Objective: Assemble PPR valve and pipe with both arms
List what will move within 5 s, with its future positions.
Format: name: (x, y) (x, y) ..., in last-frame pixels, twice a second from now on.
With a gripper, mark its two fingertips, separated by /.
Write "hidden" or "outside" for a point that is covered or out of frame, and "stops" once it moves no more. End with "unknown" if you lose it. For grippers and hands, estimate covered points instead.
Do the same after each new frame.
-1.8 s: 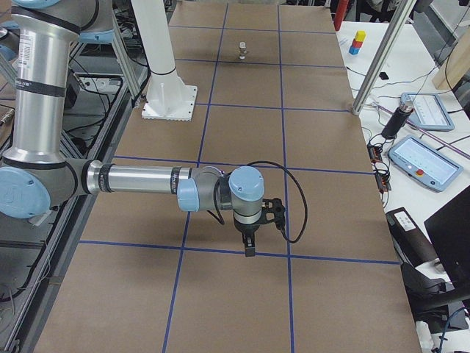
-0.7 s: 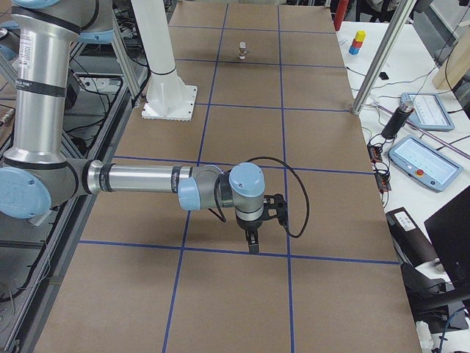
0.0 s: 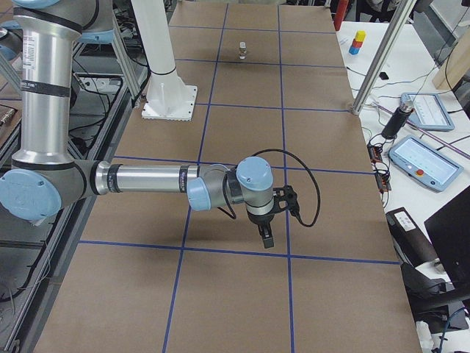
white PPR valve: (242, 51) (242, 51) (242, 51) (242, 51) (242, 51) (242, 51) (242, 51) (242, 51) (246, 55) (250, 66) (253, 80)
robot's left gripper: outside (270, 7)/(265, 11) (260, 23)/(256, 27) (251, 38)/(248, 44) (246, 44)/(243, 51) (243, 46)/(240, 53) (242, 46)/(240, 53) (241, 50)/(240, 53) (244, 53)/(243, 56) (250, 64)/(249, 68) (251, 84)/(253, 89)
robot's right gripper: (261, 219)/(268, 243) (262, 221)/(269, 246) (263, 233)/(271, 258) (263, 239)/(271, 263) stops

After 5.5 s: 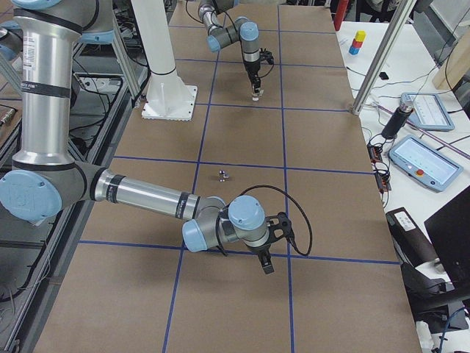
robot's left gripper: (254, 92)/(257, 97) (255, 97)/(258, 101) (255, 97)/(258, 102) (254, 93)/(258, 102) (251, 77)/(253, 87) (253, 40)/(251, 50) (270, 1)/(265, 11) outside outside stops
robot's right gripper: (261, 241)/(269, 266) (261, 241)/(269, 266) (261, 241)/(269, 266) (261, 241)/(269, 266) (261, 241)/(269, 266) (263, 232)/(269, 257) (261, 207)/(264, 232) (255, 177)/(258, 199) (249, 166)/(251, 187) (241, 162)/(241, 181) (234, 158)/(233, 175)

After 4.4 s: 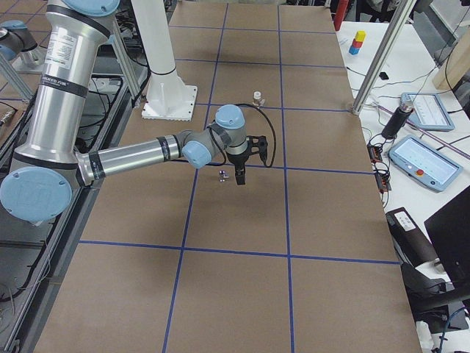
small metal pipe fitting: (223, 176) (223, 176) (223, 176) (223, 176) (223, 176) (223, 176) (227, 172) (233, 165) (241, 147) (252, 122) (262, 97)
robot's right gripper: (243, 164)/(244, 184) (236, 158)/(235, 175) (231, 159)/(231, 175) (228, 165)/(228, 180) (223, 169)/(224, 180) (223, 169)/(223, 180) (223, 172)/(223, 176) (229, 164)/(229, 169) (247, 143)/(247, 148) (257, 111)/(257, 115) (263, 91)/(262, 95)

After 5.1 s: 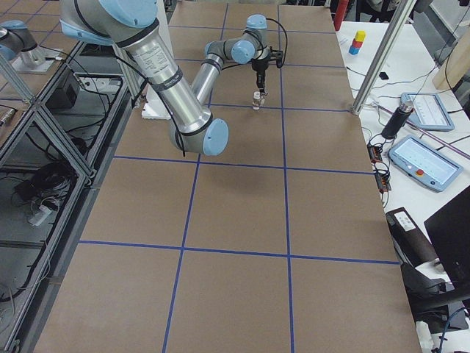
robot's right gripper: (263, 90)/(262, 93) (260, 83)/(260, 86) (259, 85)/(259, 88) (259, 86)/(258, 89) (258, 86)/(257, 89) (256, 87)/(256, 90) (257, 87)/(256, 92) (258, 82)/(256, 92) (271, 75)/(269, 86) (292, 90)/(295, 103) (292, 133)/(300, 148)

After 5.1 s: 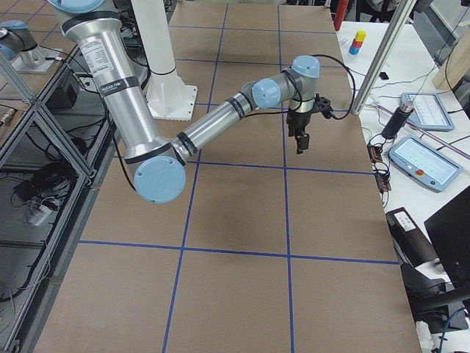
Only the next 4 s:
robot's right gripper: (291, 138)/(299, 154) (271, 183)/(279, 203) (251, 211)/(254, 234) (242, 222)/(244, 246) (239, 228)/(240, 252) stops

